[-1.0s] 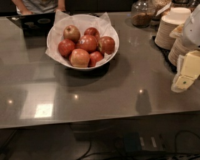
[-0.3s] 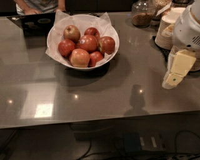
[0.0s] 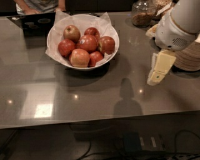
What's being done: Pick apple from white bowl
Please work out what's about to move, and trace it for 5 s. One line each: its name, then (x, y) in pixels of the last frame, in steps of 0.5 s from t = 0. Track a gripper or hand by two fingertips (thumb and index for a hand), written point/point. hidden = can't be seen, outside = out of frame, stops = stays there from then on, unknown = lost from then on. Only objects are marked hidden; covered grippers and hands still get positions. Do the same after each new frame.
robot gripper: (151, 83)/(147, 34) (143, 80)/(138, 32) (138, 75)/(135, 28) (132, 66)/(131, 21) (128, 57)/(128, 22) (124, 50)/(124, 23) (119, 49)/(118, 23) (115, 49)/(113, 24) (113, 50)/(111, 25) (111, 51)/(109, 27) (108, 53)/(107, 29)
human hand on the left: (41, 13)/(38, 15) (39, 12)/(36, 15) (34, 13)/(32, 15) stops
human hand on the right: (55, 12)/(58, 15) (54, 12)/(57, 14) (54, 12)/(57, 14) (56, 11)/(59, 14) (59, 10)/(63, 13) stops

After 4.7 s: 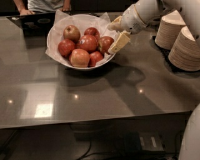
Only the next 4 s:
red apple: (106, 45) (106, 45) (106, 45) (106, 45) (106, 45) (106, 45) (106, 43) (106, 38) (105, 31)
robot gripper: (110, 52)/(108, 28) (108, 54)/(106, 30) (105, 55)/(103, 33) (104, 56)/(102, 35) (104, 56)/(102, 36) (103, 55)/(102, 37) (104, 53)/(104, 35) (104, 50)/(104, 30) (102, 43)/(101, 22)

